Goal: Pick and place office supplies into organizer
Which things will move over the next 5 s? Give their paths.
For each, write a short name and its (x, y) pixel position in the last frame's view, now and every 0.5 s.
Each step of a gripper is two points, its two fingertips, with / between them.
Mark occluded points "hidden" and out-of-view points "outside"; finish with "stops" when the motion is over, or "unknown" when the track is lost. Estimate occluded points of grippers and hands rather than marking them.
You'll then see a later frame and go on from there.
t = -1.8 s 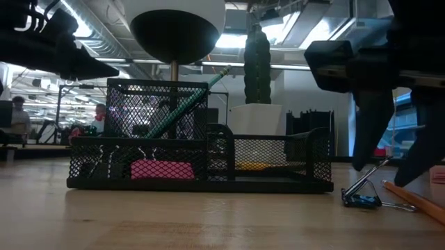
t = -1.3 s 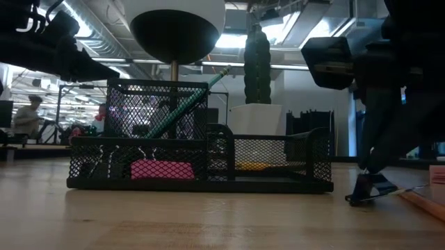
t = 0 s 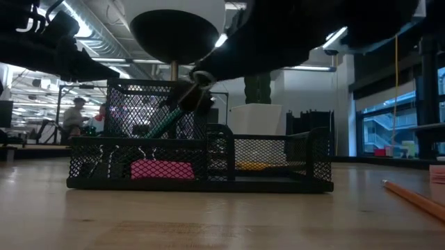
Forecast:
black binder clip: (191, 94) (188, 121) (185, 142) (184, 158) stops
robot's right gripper: (189, 75)/(189, 75) (181, 106)/(181, 106) (182, 111)/(182, 110) (303, 76)/(290, 81) (396, 114)/(376, 115) (418, 172)/(394, 168) (416, 175)/(392, 170) (425, 178)/(376, 167) (408, 176)/(361, 164) (406, 191)/(361, 179) (411, 206)/(375, 196)

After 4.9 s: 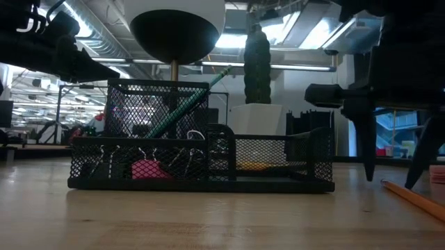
orange pencil: (422, 203) (422, 203) (422, 203) (423, 202) (400, 202) (340, 201) (327, 149) (310, 83) (255, 39) (226, 31) (214, 48)
robot's right gripper: (412, 206)/(373, 195) (408, 207)/(377, 199) (421, 211)/(388, 203) (418, 210)/(385, 203) (405, 207)/(396, 205) (397, 200)/(393, 198) (390, 145)/(387, 144) (371, 83)/(369, 82) (315, 46)/(313, 45) (274, 29)/(273, 28) (256, 49)/(255, 47)

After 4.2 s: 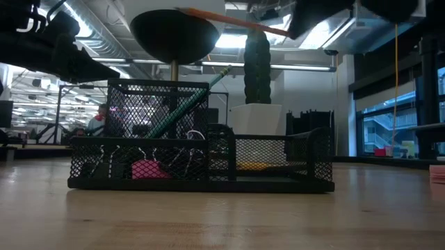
orange pencil: (234, 22) (221, 38) (209, 54) (198, 69) (194, 76) (192, 82) (184, 96) (179, 103) stops
robot's right gripper: (293, 39)/(292, 38) (265, 37)/(264, 35) (254, 45)/(253, 44) (250, 52)/(249, 50) (249, 52)/(248, 51) (243, 52)/(242, 50) (241, 72)/(239, 70) (243, 74)/(235, 67) (245, 60)/(235, 47) (306, 52)/(296, 45) (330, 104)/(318, 101)

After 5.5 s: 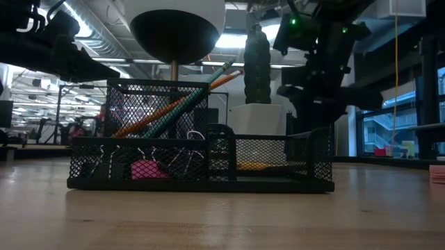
black pen: (286, 169) (286, 169) (286, 169) (286, 169) (286, 169) (277, 168) (275, 168) (272, 168) (270, 167) (279, 168) (292, 154)
robot's right gripper: (308, 145)/(299, 141) (299, 145)/(290, 141) (309, 148)/(295, 142) (315, 173)/(297, 167) (313, 173)/(302, 170) (306, 172)/(303, 171) (311, 172)/(308, 171) (308, 175)/(303, 173) (307, 181)/(303, 178) (308, 173)/(306, 172) (328, 161)/(326, 160)

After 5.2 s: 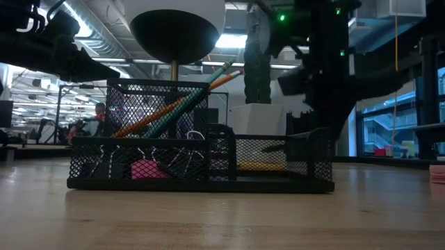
black pen: (298, 144) (274, 74) (247, 46) (221, 51) (207, 48) (205, 50) (201, 58) (194, 86) (186, 92) (167, 112) (167, 112)
robot's right gripper: (333, 145)/(331, 144) (311, 81)/(310, 80) (279, 49)/(277, 47) (248, 34)/(246, 32) (241, 25)/(238, 22) (239, 25)/(237, 22) (235, 39)/(233, 35) (232, 60)/(229, 56) (233, 64)/(225, 54) (238, 53)/(226, 38) (285, 14)/(276, 7)

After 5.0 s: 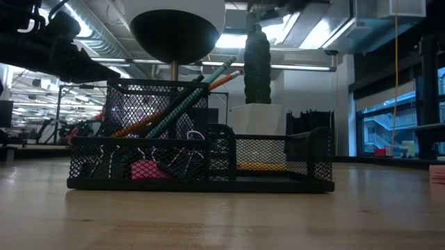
yellow pen: (259, 166) (259, 166) (259, 166) (259, 166) (259, 166) (259, 166) (259, 166) (260, 166) (273, 167) (304, 166) (327, 162)
robot's right gripper: (285, 14)/(276, 7) (294, 75)/(284, 74) (282, 137)/(268, 129) (266, 139)/(256, 134) (265, 156)/(256, 150) (267, 162)/(257, 156) (274, 180)/(264, 175) (275, 181)/(269, 178) (281, 179)/(277, 177) (325, 166)/(320, 165) (345, 160)/(340, 158)

